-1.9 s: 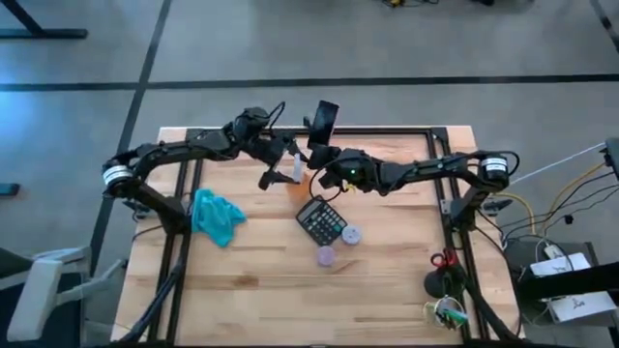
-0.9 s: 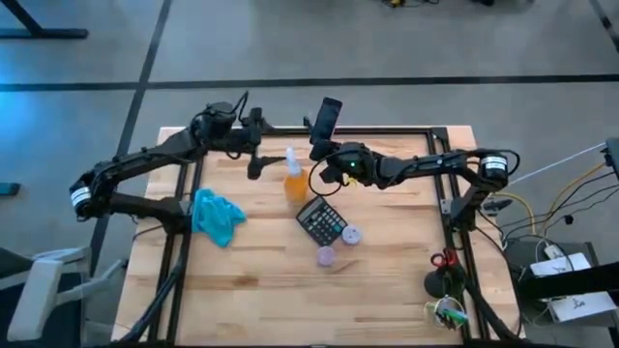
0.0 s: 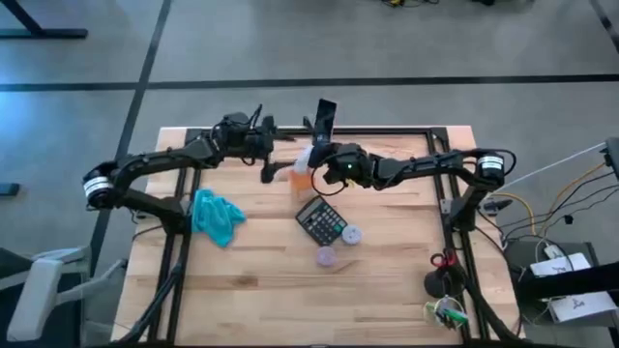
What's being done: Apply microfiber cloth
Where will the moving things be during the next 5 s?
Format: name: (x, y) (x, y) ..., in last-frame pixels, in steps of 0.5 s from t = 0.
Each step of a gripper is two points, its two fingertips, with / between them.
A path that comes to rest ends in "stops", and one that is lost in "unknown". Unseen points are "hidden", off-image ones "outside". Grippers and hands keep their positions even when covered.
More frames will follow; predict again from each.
black smartphone: (324, 123) (326, 128) (327, 126) (325, 129) (322, 130) (318, 126) (316, 128) (318, 122) (322, 134) (322, 158) (315, 175)
orange spray bottle: (302, 176) (302, 178) (302, 178) (305, 176) (305, 176) (305, 179) (304, 179) (304, 176) (300, 170) (295, 163) (292, 156)
left gripper: (296, 139)/(295, 163) (296, 151)/(293, 173) (301, 146)/(296, 171) (307, 144)/(304, 170) (308, 144)/(307, 170) (309, 155)/(307, 180) (307, 155)/(306, 180) (303, 159)/(307, 177) (297, 151)/(302, 172) (290, 143)/(292, 168) (276, 158)/(279, 179)
right gripper: (318, 137)/(324, 139) (319, 143)/(325, 145) (320, 142)/(326, 144) (318, 144)/(324, 146) (317, 145)/(323, 147) (315, 142)/(321, 144) (314, 145)/(319, 146) (313, 140)/(319, 142) (316, 143)/(319, 147) (316, 156)/(316, 161) (306, 172)/(306, 177)

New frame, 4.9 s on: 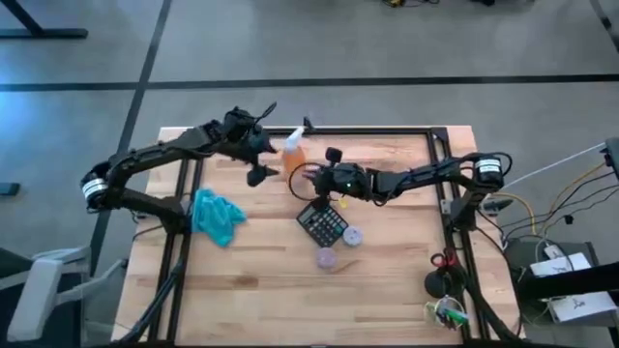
teal microfiber cloth: (217, 217) (217, 217) (215, 218) (220, 217) (233, 214) (245, 210) (264, 208) (270, 210) (270, 209) (281, 199) (295, 186)
black smartphone: (316, 175) (311, 173) (291, 170) (283, 170) (292, 175) (301, 180) (297, 185) (286, 188) (284, 190) (294, 179) (306, 164)
orange spray bottle: (293, 157) (289, 153) (271, 147) (260, 144) stops
left gripper: (278, 152)/(280, 173) (271, 184)/(278, 204) (245, 200)/(246, 216) (236, 209)/(234, 221) (252, 207)/(251, 217) (269, 206)/(269, 212) (274, 203)/(274, 208) (278, 205)/(278, 209) (277, 202)/(277, 207) (273, 194)/(277, 202) (268, 184)/(277, 197)
right gripper: (307, 173)/(307, 178) (302, 170)/(302, 175) (284, 167)/(283, 172) (276, 167)/(276, 172) (286, 172)/(285, 177) (295, 177)/(294, 182) (292, 181)/(291, 186) (282, 183)/(281, 187) (281, 184)/(280, 189) (291, 174)/(290, 179) (303, 161)/(301, 166)

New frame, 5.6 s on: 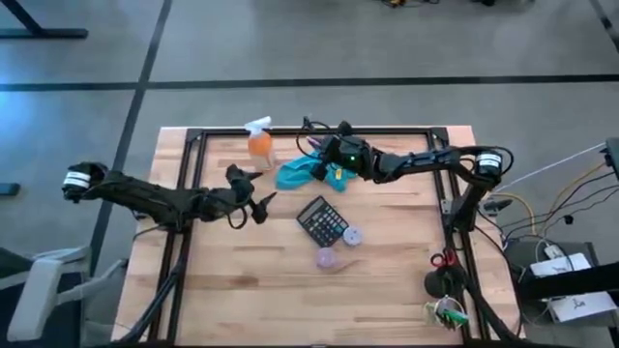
teal microfiber cloth: (311, 171) (313, 163) (314, 157) (316, 155) (327, 154) (335, 157) (336, 161) stops
black smartphone: (320, 146) (319, 136) (318, 130) (318, 130) (327, 135) (341, 143) (353, 152) (358, 159) (352, 161) (349, 162) (353, 167)
left gripper: (263, 173)/(278, 191) (263, 171)/(277, 190) (263, 169)/(277, 188) (263, 166)/(278, 185) (262, 164)/(278, 182) stops
right gripper: (317, 145)/(314, 150) (315, 134)/(312, 139) (314, 128)/(311, 133) (314, 129)/(311, 133) (324, 134)/(321, 139) (337, 143)/(333, 148) (346, 152)/(343, 156) (349, 159)/(345, 162) (342, 159)/(339, 163) (341, 159)/(338, 165) (349, 167)/(345, 176)

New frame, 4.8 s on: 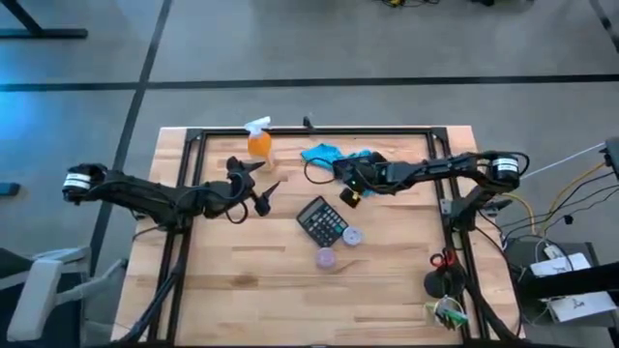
teal microfiber cloth: (339, 163) (339, 163) (339, 163) (338, 163) (337, 162) (336, 161) (334, 160) (333, 160) (335, 168) (337, 176) (338, 180)
black smartphone: (353, 167) (353, 167) (353, 167) (352, 166) (351, 165) (350, 164) (346, 162) (342, 161) (342, 172) (341, 182) (340, 186)
left gripper: (266, 161)/(280, 181) (266, 162)/(280, 182) (266, 163)/(280, 183) (267, 164)/(281, 183) (267, 165)/(281, 184) (268, 165)/(281, 185) (270, 166)/(283, 185) (275, 167)/(286, 185) (289, 171)/(296, 184) (304, 175)/(306, 183) (312, 177)/(311, 182)
right gripper: (346, 164)/(343, 173) (354, 170)/(348, 180) (354, 169)/(347, 179) (351, 166)/(345, 177) (349, 162)/(342, 174) (346, 159)/(339, 172) (343, 161)/(337, 172) (341, 164)/(335, 174) (346, 172)/(339, 183) (350, 180)/(342, 192) (349, 183)/(341, 195)

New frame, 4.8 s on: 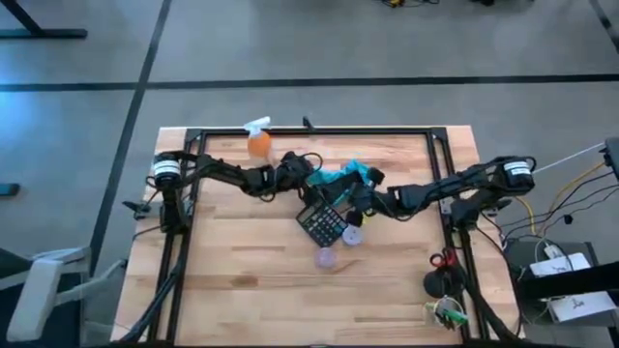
black smartphone: (340, 188) (339, 184) (337, 181) (338, 177) (340, 174) (341, 173) (340, 170) (336, 168) (334, 167) stops
right gripper: (353, 185)/(344, 197) (344, 179)/(337, 191) (335, 174)/(329, 185) (331, 170)/(325, 181) (335, 170)/(328, 179) (336, 171)/(329, 180) (332, 167)/(326, 177) (328, 166)/(323, 176) (336, 164)/(330, 175) (340, 161)/(333, 172) (340, 166)/(332, 178)

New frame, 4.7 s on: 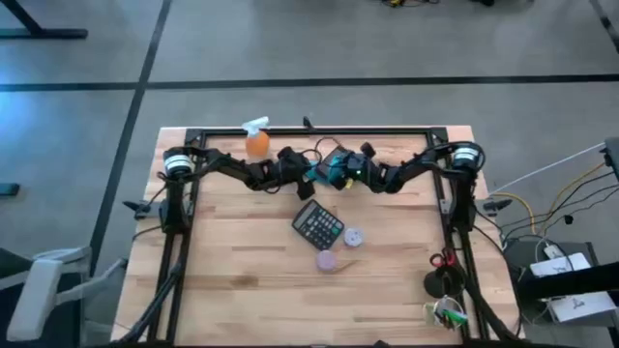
teal microfiber cloth: (336, 171) (337, 174) (339, 179) (341, 187) (341, 189) (339, 188) (339, 185) (341, 184) (348, 184) stops
black smartphone: (332, 164) (331, 167) (334, 173) (342, 185) (345, 195) (346, 196) (346, 190) (348, 190) (359, 189) (364, 189) (366, 189)
left gripper: (313, 172)/(312, 177) (310, 175)/(309, 180) (309, 177)/(308, 182) (311, 179)/(310, 183) (313, 179)/(312, 184) (314, 179)/(313, 184) (315, 180)/(314, 184) (317, 179)/(316, 184) (330, 181)/(329, 186) (339, 183)/(338, 188) (340, 183)/(339, 188)
right gripper: (339, 159)/(332, 171) (341, 170)/(333, 182) (348, 182)/(339, 194) (363, 195)/(352, 208) (361, 193)/(352, 207) (351, 187)/(344, 200) (343, 183)/(336, 195) (345, 184)/(337, 195) (357, 182)/(350, 194) (364, 181)/(356, 193) (367, 181)/(359, 194)

